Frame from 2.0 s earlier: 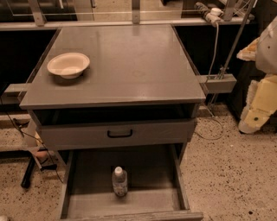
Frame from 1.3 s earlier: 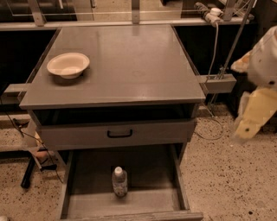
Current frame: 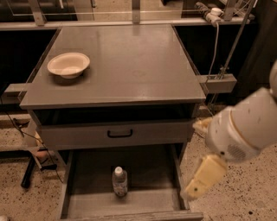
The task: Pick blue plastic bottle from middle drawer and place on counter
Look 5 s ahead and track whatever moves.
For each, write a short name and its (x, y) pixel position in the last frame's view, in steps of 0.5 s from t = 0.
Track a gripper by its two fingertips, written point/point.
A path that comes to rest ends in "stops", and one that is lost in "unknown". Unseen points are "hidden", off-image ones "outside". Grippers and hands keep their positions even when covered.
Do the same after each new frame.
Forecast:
robot gripper with yellow fingers: (186, 197)/(193, 126) (166, 215)/(180, 158) (159, 219)/(176, 168) (145, 219)/(167, 170) (135, 217)/(160, 169) (129, 210)/(156, 165) (122, 207)/(152, 166) (116, 202)/(147, 165) (112, 201)/(144, 164) (106, 198)/(138, 164) (99, 197)/(131, 164)

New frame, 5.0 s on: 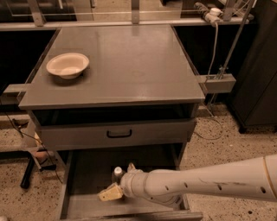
plastic bottle with blue label: (120, 182) (118, 184) (114, 188) (115, 188) (118, 186) (125, 177) (135, 166) (142, 153) (143, 146) (144, 142) (150, 131)
robot gripper with yellow fingers: (99, 197)/(131, 164) (96, 195)/(125, 166) (100, 188)/(116, 171) (102, 185)/(115, 171) (104, 182)/(118, 169) (111, 172)/(126, 161) (121, 160)/(138, 150) (127, 146)/(144, 136) (127, 139)/(145, 128) (127, 135)/(145, 124) (131, 124)/(150, 113)

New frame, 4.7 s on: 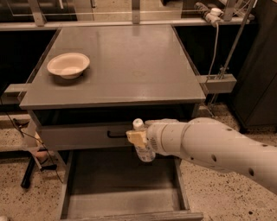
plastic bottle with blue label: (144, 142) (152, 126) (157, 107) (160, 85) (161, 62) (155, 50) (148, 46) (144, 44) (144, 46) (145, 49) (146, 51)
robot gripper with yellow fingers: (127, 134)/(145, 123) (134, 119)/(153, 107) (137, 99)/(157, 87) (139, 76)/(158, 65) (138, 53)/(156, 41) (133, 41)/(151, 29) (129, 34)/(147, 23) (128, 30)/(146, 20) (131, 29)/(147, 20) (134, 32)/(150, 24) (135, 35)/(151, 26)

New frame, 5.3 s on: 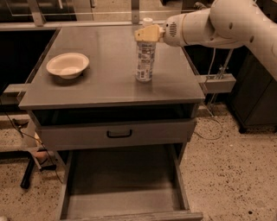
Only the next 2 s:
plastic bottle with blue label: (146, 52) (146, 52) (147, 51) (148, 52) (151, 54)
robot gripper with yellow fingers: (135, 36)/(151, 27) (135, 36)/(151, 27) (135, 36)/(152, 27) (133, 36)/(157, 25) (129, 35)/(167, 19)

